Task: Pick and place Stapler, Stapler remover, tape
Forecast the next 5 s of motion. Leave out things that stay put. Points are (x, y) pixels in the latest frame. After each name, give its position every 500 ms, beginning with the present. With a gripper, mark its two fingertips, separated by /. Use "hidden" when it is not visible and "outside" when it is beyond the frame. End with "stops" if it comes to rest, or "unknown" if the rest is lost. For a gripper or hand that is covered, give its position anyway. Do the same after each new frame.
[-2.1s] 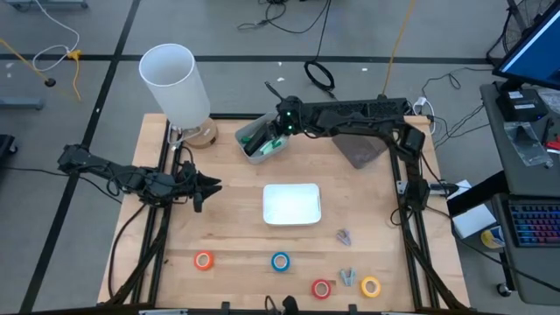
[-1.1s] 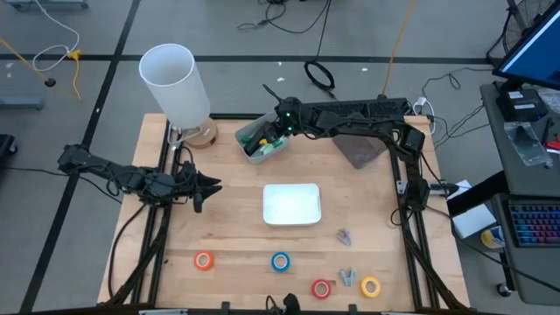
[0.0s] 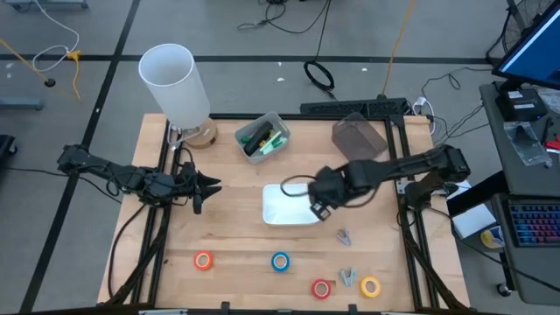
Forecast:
purple staple remover: (344, 237) (344, 237) hidden hidden hidden hidden hidden hidden hidden hidden (291, 199)
robot's right gripper: (333, 199)/(333, 198) (356, 218)/(359, 215) (355, 233)/(366, 226) (353, 234)/(363, 228) (345, 226)/(355, 221) (342, 237)/(351, 233) (346, 235)/(350, 234) (343, 230)/(344, 230) (323, 207)/(324, 207) (306, 192)/(306, 191) (294, 195)/(295, 195)

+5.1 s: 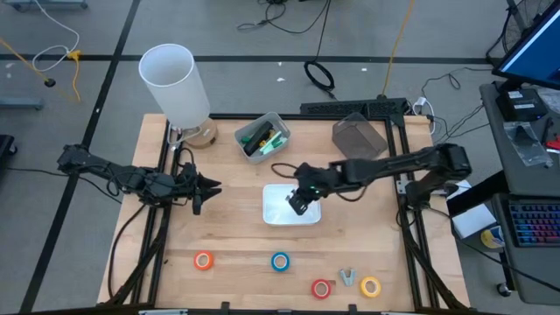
robot's right gripper: (294, 197)/(295, 196) (302, 205)/(303, 203) (300, 204)/(302, 201) (297, 212)/(299, 208) (320, 245)/(325, 243) (345, 270)/(353, 270) (352, 277)/(360, 277) (351, 275)/(358, 275) (350, 274)/(357, 274) (350, 273)/(357, 273) (353, 270)/(355, 270)

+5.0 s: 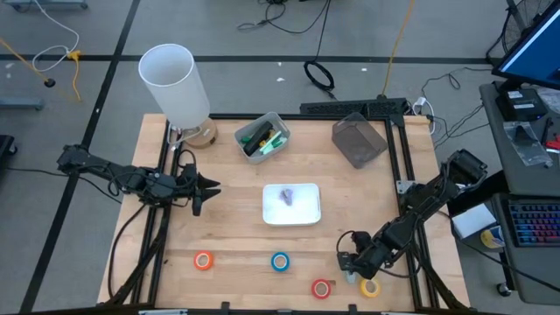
blue-gray staple remover: (350, 276) (340, 266) (310, 216) hidden hidden hidden hidden hidden hidden (298, 198) (298, 198)
robot's left gripper: (221, 185)/(222, 191) (221, 185)/(222, 191) (221, 185)/(222, 191) (221, 183)/(222, 190) (220, 182)/(222, 188) (220, 182)/(222, 188) (220, 182)/(222, 188) (220, 182)/(222, 188) (221, 196)/(221, 202) (216, 215)/(214, 222) (212, 223)/(208, 231)
robot's right gripper: (353, 270)/(355, 270) (343, 260)/(344, 260) (310, 210)/(310, 210) (309, 191)/(309, 191) (301, 193)/(301, 192) (302, 198)/(303, 197) (301, 198)/(302, 196) (295, 197)/(298, 193) (299, 178)/(301, 175) (331, 180)/(331, 180) (342, 189)/(342, 189)

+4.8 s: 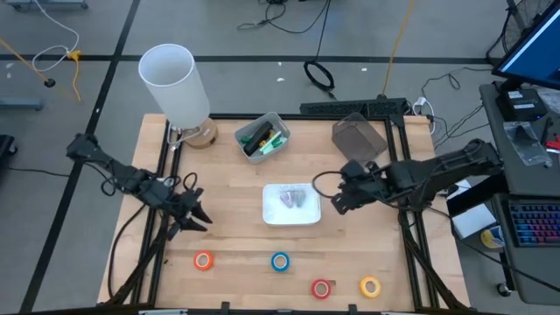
orange tape roll: (203, 260) (203, 260) (203, 260) (203, 260) (203, 260) (203, 260) hidden hidden (253, 242) (280, 196) (280, 196)
robot's left gripper: (212, 224)/(208, 231) (219, 214)/(217, 222) (230, 220)/(231, 228) (210, 245)/(215, 250) (199, 256)/(204, 260) (199, 248)/(204, 253) (195, 250)/(200, 256) (201, 253)/(202, 254) (251, 241)/(252, 242) (283, 196)/(283, 196) (285, 189)/(285, 188)
robot's right gripper: (340, 186)/(340, 186) (340, 190)/(340, 190) (353, 181)/(353, 181) (363, 175)/(363, 175) (363, 176)/(363, 176) (363, 176)/(363, 176) (363, 176)/(363, 176) (363, 176)/(363, 176) (360, 177)/(360, 177) (343, 181)/(343, 181) (334, 177)/(335, 170)

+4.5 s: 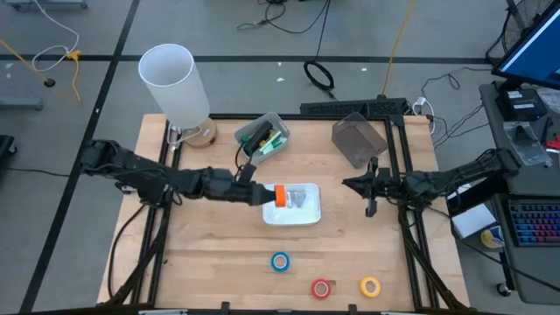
orange tape roll: (280, 196) (280, 196) (280, 197) (281, 194) (280, 194) (280, 194) (283, 192) (300, 174) (339, 136) (346, 131) (349, 131)
robot's right gripper: (343, 181)/(343, 181) (334, 177)/(335, 170) (301, 182)/(302, 168) (290, 192)/(289, 177) (281, 193)/(280, 178) (280, 187)/(280, 185) (281, 186)/(281, 184) (297, 164)/(298, 162) (342, 123)/(343, 121) (353, 126)/(354, 124) (355, 127)/(356, 125)

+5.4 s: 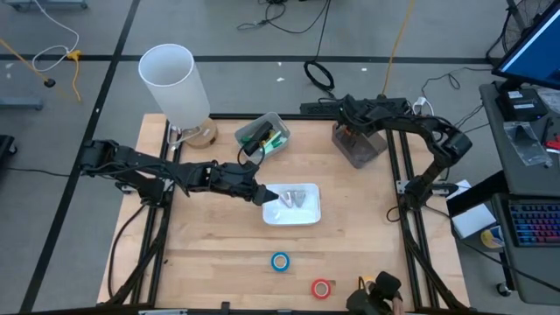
robot's left gripper: (273, 193)/(279, 196) (273, 193)/(279, 196) (272, 203)/(277, 210) (265, 224)/(268, 236) (272, 239)/(274, 253) (274, 249)/(276, 264) (276, 254)/(280, 268) (275, 255)/(280, 266) stops
robot's right gripper: (354, 124)/(356, 121) (354, 123)/(357, 117) (357, 133)/(362, 127) (350, 159)/(350, 154) (352, 167)/(350, 163) stops

